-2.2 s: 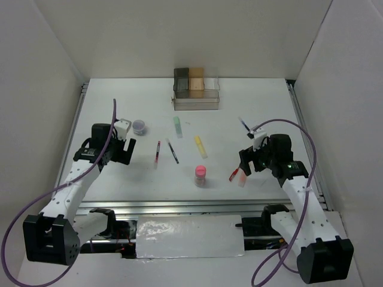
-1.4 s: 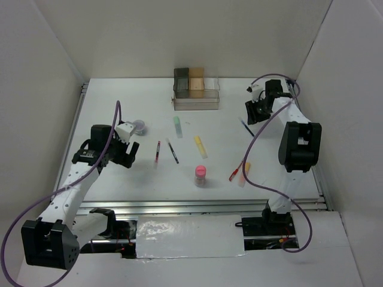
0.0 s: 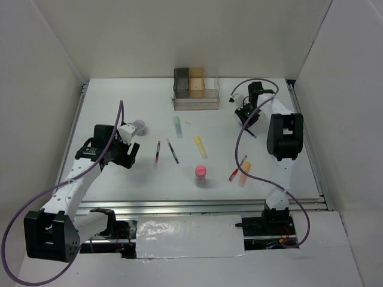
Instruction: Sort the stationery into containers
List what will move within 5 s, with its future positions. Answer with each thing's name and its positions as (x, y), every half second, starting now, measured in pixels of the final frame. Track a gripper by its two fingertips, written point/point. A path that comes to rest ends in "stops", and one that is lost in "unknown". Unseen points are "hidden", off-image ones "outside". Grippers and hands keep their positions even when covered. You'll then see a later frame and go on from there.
blue pen: (247, 129) hidden hidden hidden hidden hidden (203, 99) stops
robot's left gripper: (119, 153)/(134, 161) (120, 153)/(134, 161) (119, 153)/(134, 161) (118, 153)/(134, 162) (122, 152)/(138, 159) (143, 150)/(153, 153) (154, 154)/(161, 155) (153, 150)/(154, 151) (173, 90)/(174, 91) (187, 97)/(188, 98) (193, 93)/(193, 94)
robot's right gripper: (245, 129)/(245, 128) (222, 106)/(223, 105) (206, 93)/(206, 92) (200, 92)/(200, 91) (200, 97)/(201, 91) (215, 89)/(223, 80) (239, 132)/(255, 124) (245, 138)/(260, 131) (245, 152)/(259, 142) stops

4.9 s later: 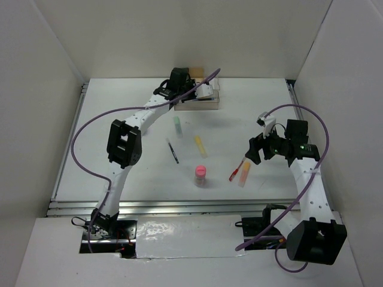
bright red pen: (238, 169) (238, 169) (238, 169) (238, 169) (238, 169) (238, 169) (238, 169) (239, 146) (206, 107) (197, 103) (196, 103)
robot's left gripper: (193, 91)/(193, 92) (194, 92)/(195, 97) (189, 81)/(195, 91) (147, 81)/(160, 96) (147, 106)/(158, 118) (147, 108)/(158, 119) (148, 108)/(158, 118) (147, 110)/(158, 120) (132, 116)/(145, 118) (127, 122)/(141, 123) (129, 124)/(143, 126)
robot's right gripper: (246, 154)/(259, 144) (246, 160)/(257, 148) (242, 161)/(245, 149) (238, 168)/(236, 158) (240, 164)/(238, 157) (239, 168)/(236, 162) (240, 172)/(237, 168) (239, 149)/(238, 148) (213, 98)/(213, 97) (200, 96)/(200, 95) (198, 101)/(198, 96)

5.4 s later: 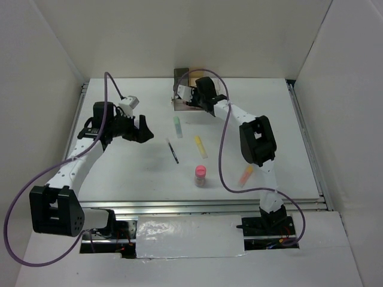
black pen with clear cap: (172, 151) (172, 151) (172, 151) (172, 151) (173, 151) (174, 151) (179, 129) hidden hidden hidden (199, 106)
robot's left gripper: (138, 130)/(152, 135) (124, 128)/(139, 130) (119, 128)/(135, 128) (119, 129)/(134, 129) (119, 130)/(134, 130) (119, 132)/(134, 132) (118, 130)/(134, 130) (118, 126)/(134, 128) (117, 126)/(133, 128) (122, 127)/(136, 131) (127, 130)/(140, 140)
robot's right gripper: (199, 101)/(201, 94) (184, 112)/(187, 107) (175, 142)/(179, 137) (170, 149)/(174, 144) (171, 152)/(174, 147) (173, 151)/(174, 149) (174, 136)/(174, 135) (205, 94)/(205, 92) (197, 96)/(197, 95) (197, 102)/(197, 94) (215, 102)/(222, 89)

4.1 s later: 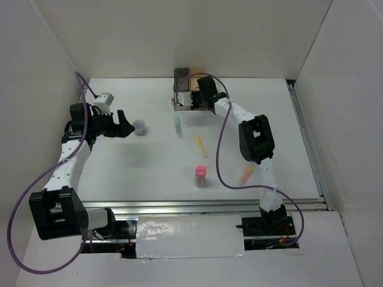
robot's left gripper: (118, 126)/(134, 128) (123, 127)/(137, 133) (129, 133)/(141, 143) (127, 134)/(140, 146) (127, 137)/(141, 148) (130, 140)/(143, 149) stops
robot's right gripper: (197, 99)/(197, 98) (197, 100)/(198, 91) (210, 130)/(217, 116) (207, 166)/(215, 160) (206, 169)/(213, 154) (202, 176)/(205, 156) (198, 179)/(199, 161) (197, 181)/(198, 162) (203, 181)/(208, 163) (200, 176)/(208, 165) (210, 171)/(219, 164)

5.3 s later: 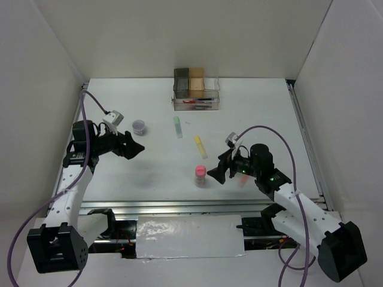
clear bottle with pink cap: (200, 176) (200, 176) (199, 175) (197, 174) (194, 164) (184, 150) hidden hidden hidden hidden hidden
robot's left gripper: (131, 139)/(144, 147) (131, 139)/(144, 146) (131, 137)/(144, 145) (133, 143)/(145, 149) (134, 139)/(144, 149) (135, 139)/(141, 149) (138, 138)/(140, 144) (141, 136)/(142, 143) (142, 138)/(143, 145) (141, 136)/(143, 143) (141, 135)/(142, 143)
robot's right gripper: (207, 171)/(217, 158) (199, 182)/(209, 165) (194, 183)/(203, 169) (191, 177)/(196, 169) (185, 164)/(188, 153) (180, 147)/(183, 136) (164, 144)/(167, 133) (158, 146)/(161, 134) (148, 143)/(152, 131) (145, 144)/(147, 132) (143, 144)/(146, 132)

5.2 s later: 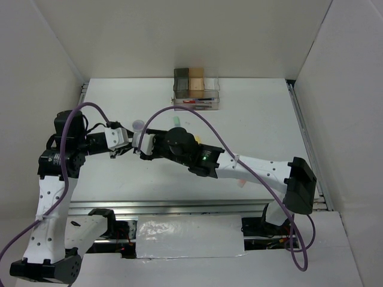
clear bottle with pink cap: hidden hidden hidden hidden hidden (144, 134) (154, 118) (168, 92) (177, 72) (181, 77) (183, 79)
robot's left gripper: (141, 135)/(142, 142) (140, 137)/(141, 141) (141, 140)/(142, 142) (141, 141)/(142, 143) (138, 140)/(139, 142) (138, 134)/(139, 136) (152, 115)/(152, 117) (168, 89)/(168, 91) (177, 69)/(177, 71) (180, 75)/(180, 76) (178, 75)/(182, 85)
robot's right gripper: (143, 144)/(146, 132) (143, 144)/(146, 132) (144, 146)/(147, 134) (144, 147)/(147, 136) (143, 151)/(148, 132) (168, 149)/(175, 131) (195, 131)/(207, 118) (205, 127)/(218, 115) (208, 121)/(221, 110) (205, 121)/(218, 112) (205, 121)/(218, 112)

